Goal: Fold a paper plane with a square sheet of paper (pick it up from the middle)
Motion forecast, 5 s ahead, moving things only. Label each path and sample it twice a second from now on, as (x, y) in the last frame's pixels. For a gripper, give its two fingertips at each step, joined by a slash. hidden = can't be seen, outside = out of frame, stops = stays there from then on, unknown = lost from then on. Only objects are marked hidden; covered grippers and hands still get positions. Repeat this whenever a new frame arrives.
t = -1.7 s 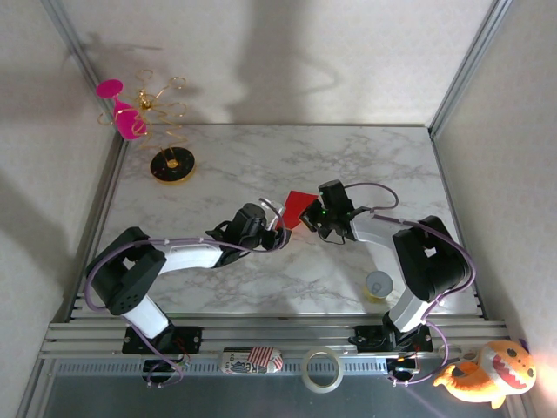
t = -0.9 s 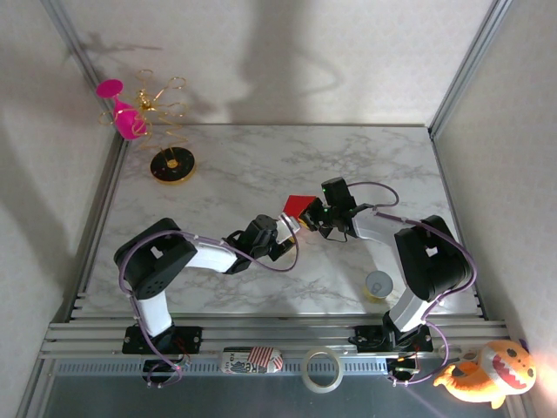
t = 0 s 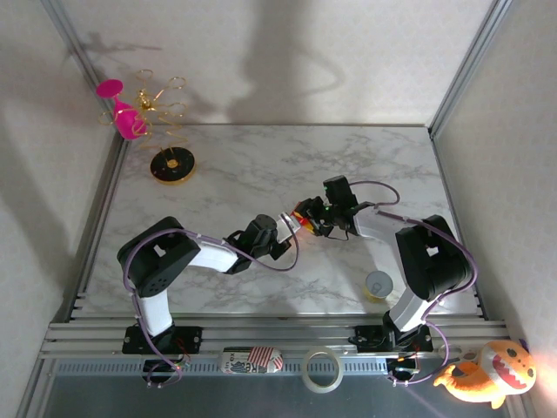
robot's right gripper: (297, 214)/(305, 225) (304, 209)/(314, 222) (318, 205)/(330, 219) (317, 214)/(332, 223) (310, 223)/(322, 229) (305, 219)/(317, 223) (302, 219)/(317, 223) (302, 220)/(317, 224) stops

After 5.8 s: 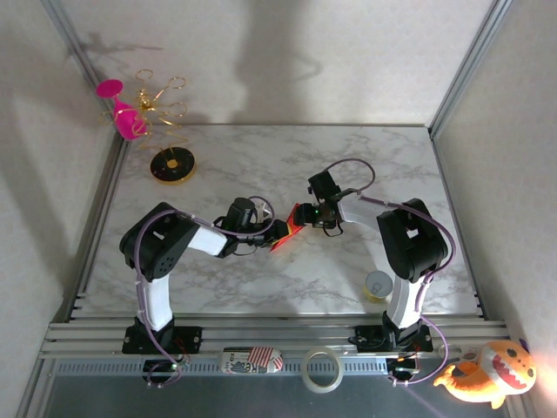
robot's right gripper: (298, 223)/(316, 225) (298, 223)/(316, 225) (298, 223)/(316, 225) (299, 224)/(316, 225) (299, 224)/(316, 225) (297, 223)/(316, 225) (297, 221)/(314, 223) (289, 219)/(304, 223) stops

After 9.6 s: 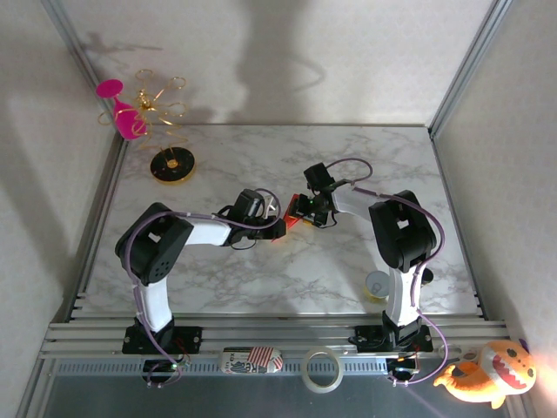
robot's left gripper: (281, 230)/(286, 229) (278, 226)/(287, 227) (279, 227)/(285, 228) (279, 227)/(282, 227) (279, 227)/(281, 227) (278, 226)/(281, 226) (275, 215)/(281, 215) (287, 223)/(288, 223) (286, 226)/(287, 226) stops

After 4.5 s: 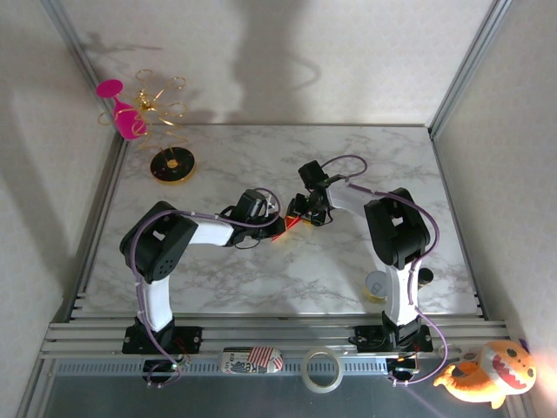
robot's right gripper: (294, 220)/(307, 226) (294, 221)/(307, 226) (294, 220)/(307, 224) (304, 197)/(318, 201) (292, 212)/(294, 212) (290, 214)/(292, 214) (293, 215)/(295, 216) (295, 212)/(296, 212) (304, 211)/(306, 212) (313, 208)/(314, 208) (323, 202)/(325, 203)

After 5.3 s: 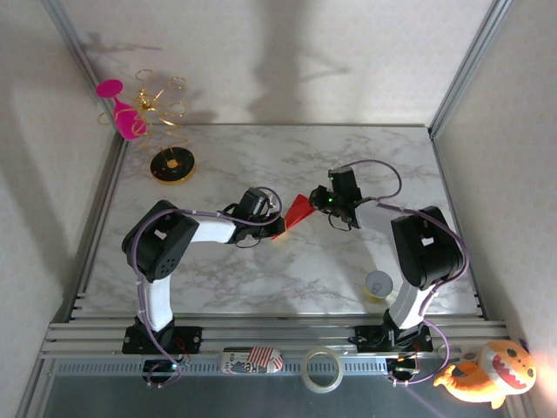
robot's right gripper: (311, 199)/(313, 199) (293, 217)/(294, 218) (294, 217)/(294, 218) (294, 217)/(294, 217) (294, 217)/(294, 217) (294, 217)/(294, 217) (294, 217)/(294, 217) (294, 217)/(294, 217) (291, 212)/(291, 212) (287, 221)/(288, 222) (288, 222)/(288, 222)

